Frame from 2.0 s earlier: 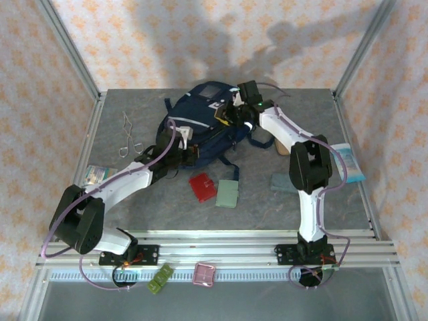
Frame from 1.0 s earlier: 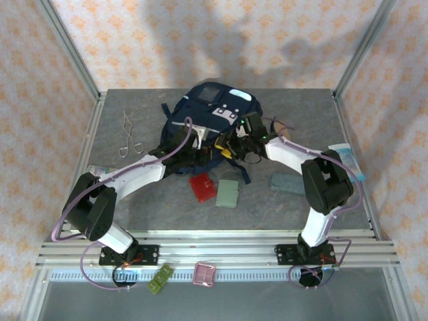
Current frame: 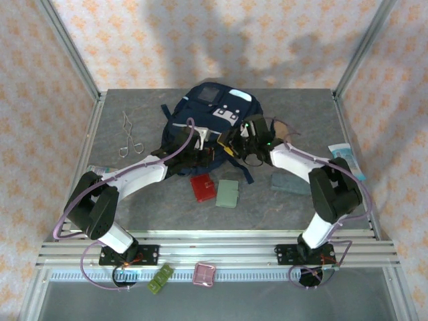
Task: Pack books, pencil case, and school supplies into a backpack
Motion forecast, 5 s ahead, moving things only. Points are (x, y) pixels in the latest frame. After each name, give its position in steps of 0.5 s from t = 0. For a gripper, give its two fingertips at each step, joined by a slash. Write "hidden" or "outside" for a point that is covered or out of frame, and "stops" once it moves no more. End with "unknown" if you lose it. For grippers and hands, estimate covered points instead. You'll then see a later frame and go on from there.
navy blue backpack: (211, 126) (211, 127) (211, 127) (206, 126) (199, 125) stops
robot's left gripper: (218, 153)/(219, 153) (217, 154)/(217, 154) (194, 154)/(194, 154) (191, 145)/(191, 145) (213, 145)/(214, 145) (216, 154)/(216, 154) (217, 155)/(218, 155) (216, 161)/(222, 162) (218, 162)/(218, 162) (199, 158)/(199, 158) (202, 156)/(202, 156)
robot's right gripper: (215, 144)/(221, 148) (211, 146)/(211, 146) (219, 146)/(219, 146) (222, 136)/(222, 136) (230, 119)/(232, 122) (227, 144)/(232, 148) (215, 147)/(220, 151) (217, 151)/(217, 151) (216, 151)/(216, 151) (218, 148)/(218, 148) (224, 133)/(224, 133)

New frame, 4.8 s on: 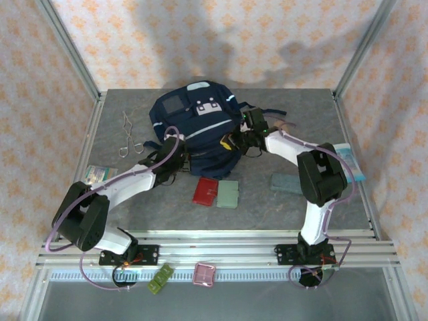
blue-grey rectangular case: (292, 184) (292, 184) (292, 184) (292, 184) (292, 184) (292, 184) (292, 184) (292, 184) (292, 184) (292, 180) (287, 164)
robot's left gripper: (191, 157)/(192, 157) (218, 157)/(218, 157) (215, 160)/(215, 160) (178, 152)/(182, 151) (176, 151)/(188, 150) (195, 152)/(210, 151) (205, 153)/(219, 152) (206, 156)/(219, 155) (206, 156)/(219, 154) (206, 155)/(219, 154) (219, 133)/(234, 135)
robot's right gripper: (220, 144)/(220, 144) (224, 128)/(228, 131) (218, 139)/(218, 139) (218, 138)/(218, 139) (215, 122)/(215, 123) (238, 134)/(252, 139) (260, 159)/(275, 175) (275, 163)/(285, 184) (273, 173)/(284, 193) (274, 177)/(280, 188) (271, 165)/(281, 174)

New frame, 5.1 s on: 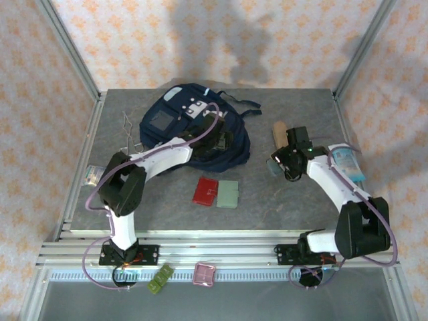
blue-grey rectangular case: (286, 160) (283, 156) (281, 154) (260, 144) (222, 135) (218, 135) (218, 137) (218, 133) (217, 120) (214, 112) hidden
robot's left gripper: (219, 133)/(234, 136) (218, 138)/(232, 145) (222, 139)/(222, 139) (207, 111)/(207, 111) (202, 108)/(202, 108) (199, 106)/(199, 106) (200, 108)/(201, 109) stops
robot's right gripper: (270, 160)/(280, 169) (268, 156)/(278, 164) (266, 155)/(277, 162) (243, 148)/(255, 150) (211, 150)/(221, 145) (206, 148)/(224, 138) (212, 155)/(225, 152) (214, 150)/(218, 150) (216, 133)/(224, 135) (212, 118)/(220, 120) (206, 112)/(212, 114)

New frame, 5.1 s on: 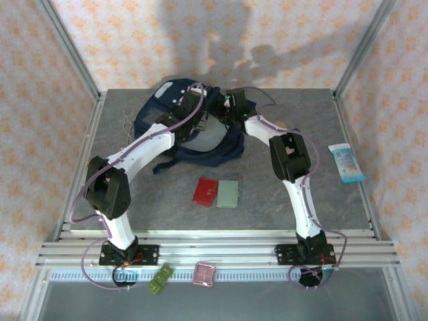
tan oblong case: (282, 138) (282, 138) (282, 138) (282, 138) (280, 137) (276, 135) (226, 131) (199, 132) (196, 130) (194, 130) hidden
robot's right gripper: (202, 111)/(208, 113) (205, 122)/(215, 125) (267, 117)/(288, 124) (270, 138)/(290, 143) (265, 146)/(283, 150) (266, 149)/(276, 150) (213, 143)/(222, 138) (191, 146)/(200, 137) (203, 149)/(216, 140) (204, 147)/(207, 146) (189, 132)/(193, 131)

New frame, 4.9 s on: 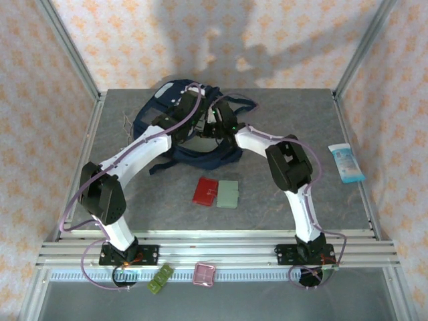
navy blue backpack: (190, 124) (196, 125) (202, 126) (207, 127) (208, 127) (208, 126) (209, 126) (209, 126) (210, 126) (213, 124) (218, 125)
robot's left gripper: (201, 110)/(201, 110) (217, 120)/(217, 120) (241, 119)/(250, 120) (188, 139)/(202, 134) (190, 152)/(200, 143) (193, 148)/(199, 141) (201, 141)/(201, 141) (202, 140)/(202, 139) (203, 141)/(204, 141) (204, 138)/(204, 138) (202, 119)/(206, 117)
robot's right gripper: (190, 132)/(193, 131) (219, 143)/(226, 142) (228, 160)/(235, 159) (217, 161)/(223, 158) (216, 159)/(223, 156) (215, 159)/(222, 157) (205, 166)/(212, 163) (203, 156)/(210, 155) (217, 157)/(217, 157) (240, 151)/(240, 151) (226, 156)/(226, 156)

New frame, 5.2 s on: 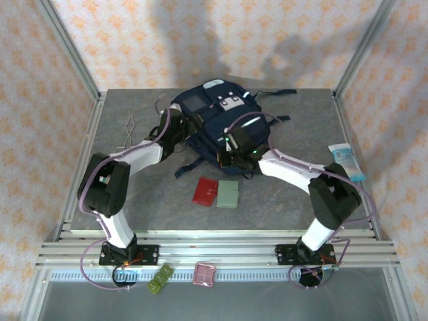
navy blue backpack: (221, 125) (220, 125) (220, 125) (220, 125) (221, 125) (225, 125) (229, 125) (230, 125) (229, 123) stops
robot's left gripper: (197, 123)/(205, 117) (206, 148)/(215, 143) (216, 143)/(216, 143) (210, 140)/(210, 140) (205, 127)/(205, 127) (189, 129)/(197, 124) (204, 145)/(212, 139) (210, 141)/(210, 140) (201, 134)/(201, 134) (193, 121)/(200, 116) (208, 143)/(216, 138)
robot's right gripper: (216, 160)/(216, 160) (213, 161)/(213, 161) (215, 162)/(215, 162) (244, 157)/(244, 157) (230, 157)/(230, 157) (209, 157)/(209, 157) (207, 157)/(207, 157) (210, 158)/(210, 158) (237, 155)/(237, 155) (214, 154)/(214, 154) (212, 156)/(212, 156)

